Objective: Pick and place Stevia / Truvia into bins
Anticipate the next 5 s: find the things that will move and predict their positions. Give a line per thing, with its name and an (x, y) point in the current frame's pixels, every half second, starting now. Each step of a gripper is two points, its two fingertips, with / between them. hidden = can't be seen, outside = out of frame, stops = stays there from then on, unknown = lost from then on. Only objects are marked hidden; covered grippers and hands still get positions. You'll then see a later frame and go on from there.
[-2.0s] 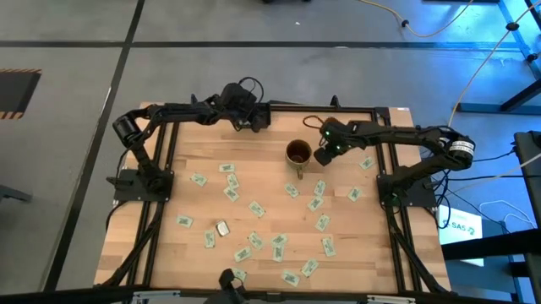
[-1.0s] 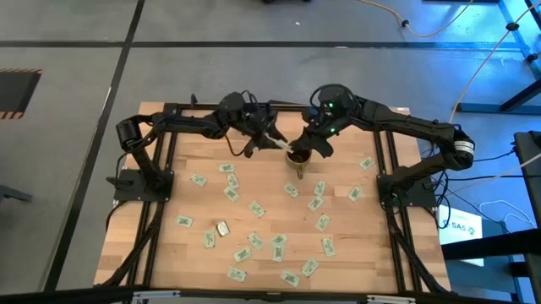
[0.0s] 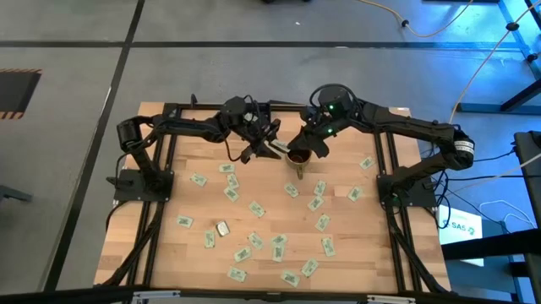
light green sweetener packet: (281, 146) (278, 147) (277, 147) (276, 147) (278, 148) (279, 149) (280, 149) (281, 141) (263, 118) (253, 118) (253, 118)
robot's left gripper: (286, 153)/(281, 158) (283, 150)/(279, 154) (283, 151)/(279, 155) (281, 149)/(277, 153) (282, 148)/(277, 153) (282, 147)/(277, 152) (280, 149)/(280, 149) (280, 139)/(280, 139) (266, 117)/(266, 117) (250, 111)/(250, 111) (248, 111)/(249, 112)
robot's right gripper: (288, 149)/(288, 149) (288, 153)/(288, 153) (284, 148)/(284, 148) (284, 152)/(284, 152) (285, 154)/(285, 154) (286, 154)/(286, 154) (286, 154)/(286, 153) (302, 142)/(304, 139) (336, 146)/(340, 143) (344, 157)/(349, 154) (347, 160)/(351, 157)

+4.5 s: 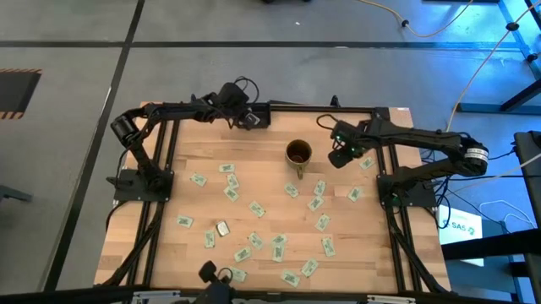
light green sweetener packet: (367, 163) (367, 163) (367, 163) hidden hidden hidden hidden hidden (309, 127) (299, 136) (289, 146)
robot's left gripper: (249, 111)/(250, 111) (248, 111)/(249, 112) (253, 115)/(254, 116) (257, 117)/(258, 119) (257, 117)/(258, 119) (256, 117)/(258, 119) (256, 118)/(258, 119) (260, 121)/(261, 122) (282, 139)/(281, 142) (288, 138)/(284, 143) (287, 141)/(282, 147)
robot's right gripper: (345, 157)/(349, 155) (347, 160)/(351, 157) (348, 165)/(353, 162) (354, 170)/(360, 168) (362, 168)/(365, 168) (362, 168)/(365, 168) (362, 168)/(362, 168) (339, 146)/(339, 146) (314, 131)/(314, 131) (301, 148)/(301, 148) (295, 151)/(295, 151)

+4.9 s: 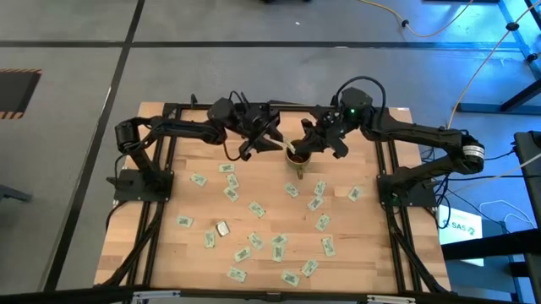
light green sweetener packet: (289, 146) (288, 144) (287, 144) (287, 137) (287, 124) (268, 116) (257, 117) stops
robot's left gripper: (287, 142)/(283, 148) (286, 141)/(282, 146) (284, 142)/(284, 143) (284, 136)/(284, 137) (284, 124)/(284, 124) (268, 115)/(268, 115) (252, 115)/(252, 115) stops
robot's right gripper: (295, 151)/(295, 151) (294, 150)/(294, 150) (293, 149)/(293, 149) (296, 150)/(294, 148) (313, 146)/(314, 144) (333, 159)/(335, 156) (337, 165)/(339, 163) (342, 176)/(345, 174) (354, 181)/(358, 179) (357, 186)/(360, 184) (358, 192)/(362, 190)

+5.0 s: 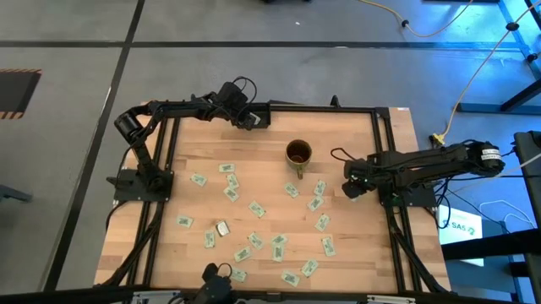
light green sweetener packet: (355, 194) (357, 193) hidden hidden hidden hidden (296, 133) (292, 131) (281, 123) (271, 116) (261, 111)
robot's left gripper: (250, 116)/(253, 117) (250, 116)/(253, 117) (261, 111)/(262, 112) (281, 115)/(282, 118) (293, 131)/(293, 135) (294, 132)/(294, 136) (293, 130)/(293, 135) (292, 129)/(292, 129) (291, 127)/(291, 127) (278, 115)/(278, 115) (260, 108)/(260, 108)
robot's right gripper: (358, 192)/(362, 190) (362, 192)/(362, 192) (355, 184)/(355, 184) (343, 145)/(343, 145) (318, 132)/(318, 132) (303, 127)/(303, 127) (296, 128)/(296, 128) (295, 128)/(295, 128) (295, 128)/(295, 127) (315, 141)/(319, 135) (315, 159)/(318, 153)

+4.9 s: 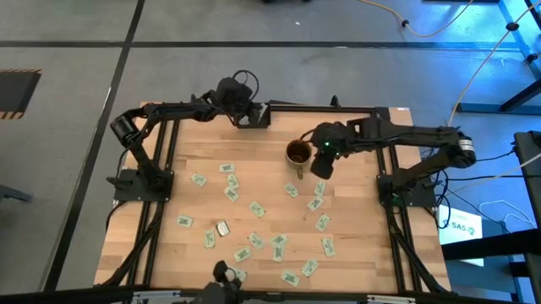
light green sweetener packet: (262, 110) (257, 115) (255, 117) (254, 118) hidden (249, 121) (249, 121) (249, 121) (249, 121) hidden hidden
light green sweetener packet: (320, 187) (320, 187) (320, 187) (320, 187) (320, 187) (320, 187) hidden hidden hidden hidden (299, 130)
robot's left gripper: (262, 107)/(262, 107) (255, 112)/(255, 112) (253, 116)/(253, 116) (250, 113)/(251, 114) (257, 111)/(258, 112) (262, 106)/(264, 107) (262, 105)/(264, 107) (262, 105)/(264, 107) (267, 110)/(268, 111) (286, 114)/(286, 115) (291, 124)/(292, 126)
robot's right gripper: (315, 157)/(318, 151) (316, 167)/(319, 161) (319, 175)/(322, 170) (318, 180)/(321, 175) (321, 181)/(325, 177) (323, 185)/(327, 181) (323, 186)/(325, 183) (326, 185)/(326, 185) (333, 166)/(333, 166) (314, 133)/(314, 133) (302, 127)/(302, 127)

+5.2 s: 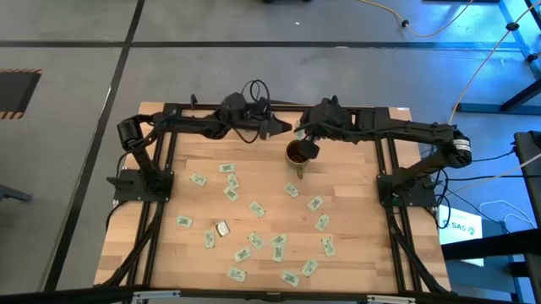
light green sweetener packet: (299, 130) (297, 128) (294, 127) (280, 117) (255, 114) (254, 117) stops
robot's left gripper: (292, 127)/(292, 129) (293, 130)/(293, 132) (292, 130)/(292, 130) (280, 122)/(280, 122) (254, 116)/(254, 116) (252, 119)/(253, 119) (250, 117)/(251, 118) (248, 118)/(248, 118) (246, 120)/(247, 121) (247, 118)/(248, 119) (246, 106)/(248, 108)
robot's right gripper: (301, 126)/(301, 126) (295, 124)/(295, 124) (295, 125)/(295, 123) (317, 129)/(320, 124) stops

